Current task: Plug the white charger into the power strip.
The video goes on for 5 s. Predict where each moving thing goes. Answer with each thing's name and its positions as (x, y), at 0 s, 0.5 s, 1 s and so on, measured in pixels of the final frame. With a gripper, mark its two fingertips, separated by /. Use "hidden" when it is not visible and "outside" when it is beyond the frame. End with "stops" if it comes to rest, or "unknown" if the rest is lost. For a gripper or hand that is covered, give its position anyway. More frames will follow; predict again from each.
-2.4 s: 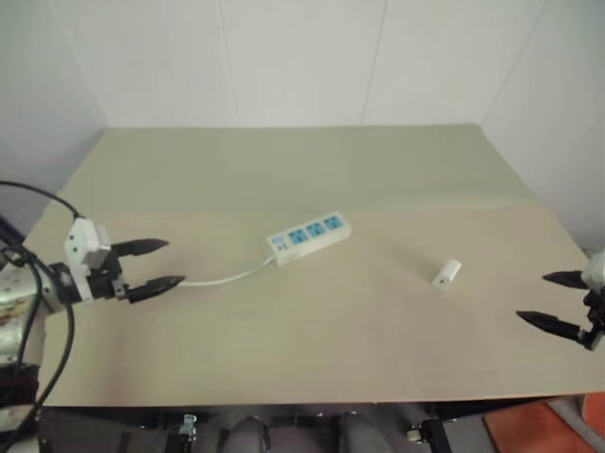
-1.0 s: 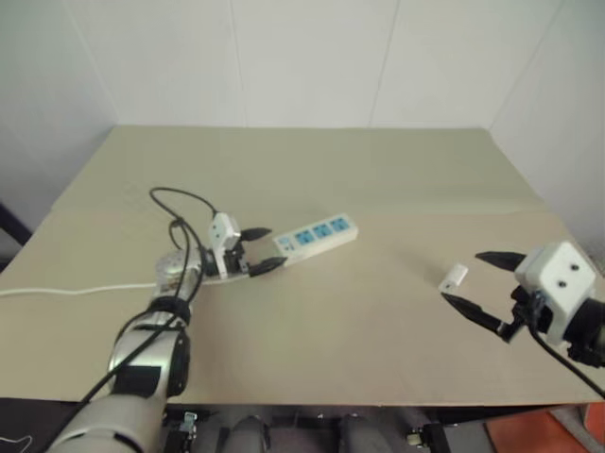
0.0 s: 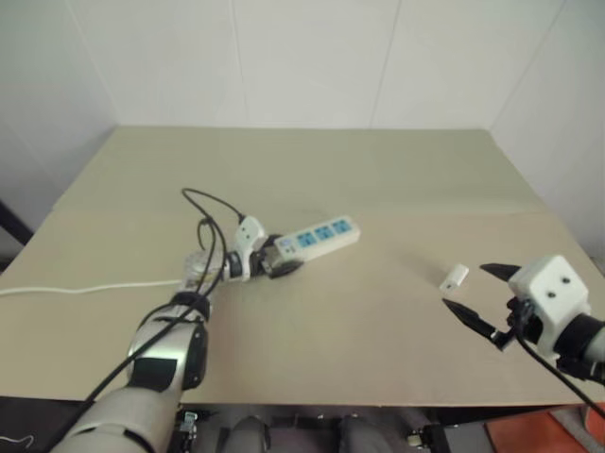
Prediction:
white power strip with blue sockets: (318, 241) (324, 250) (332, 261) (335, 287) (335, 299) (333, 300) (333, 301) (331, 302) (332, 298) stops
white charger: (454, 278) (455, 279) (456, 280) (452, 277) (449, 275) (447, 276) (446, 276) (442, 275) (403, 250) (360, 232) (327, 257)
left gripper: (286, 237)/(304, 262) (291, 244)/(306, 271) (296, 252)/(309, 280) (298, 270)/(304, 302) (298, 278)/(301, 313) (295, 279)/(299, 314) (295, 280)/(298, 315) (293, 281)/(297, 316) (295, 277)/(299, 312) stops
right gripper: (479, 267)/(441, 299) (474, 268)/(439, 301) (469, 267)/(437, 302) (447, 268)/(452, 298) (425, 274)/(463, 291) (417, 280)/(458, 296) (420, 279)/(453, 292) (425, 279)/(446, 288) (389, 245)/(394, 259) (349, 216)/(346, 234) (318, 240)/(314, 257)

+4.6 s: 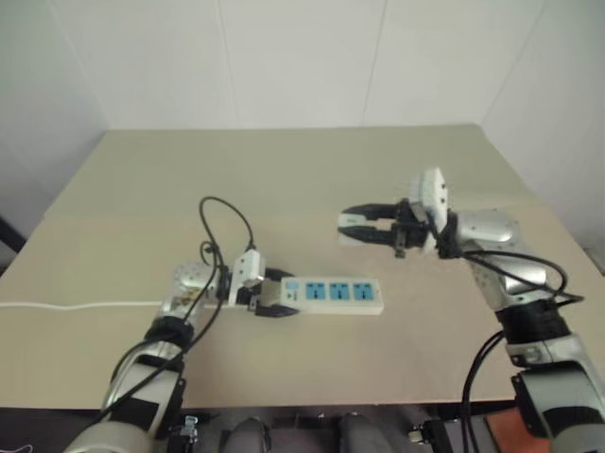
white charger: (352, 229) (321, 263) (319, 268) (316, 272) (315, 275) (315, 277) (313, 278) (311, 279) (311, 280) (313, 280) (318, 280)
left gripper: (296, 277)/(300, 311) (295, 277)/(299, 311) (295, 277)/(299, 311) (295, 277)/(299, 311) (295, 277)/(299, 311) (294, 277)/(298, 311) (293, 277)/(297, 311) (291, 278)/(294, 312) (292, 278)/(295, 312) (295, 276)/(297, 312) (251, 252)/(251, 290)
right gripper: (341, 211)/(337, 229) (312, 247)/(308, 263) (309, 251)/(305, 267) (306, 255)/(303, 271) (305, 259)/(302, 274) (305, 261)/(302, 276) (303, 263)/(301, 279) (301, 264)/(298, 280) (302, 265)/(299, 288) (304, 267)/(301, 301) (327, 268)/(324, 307)

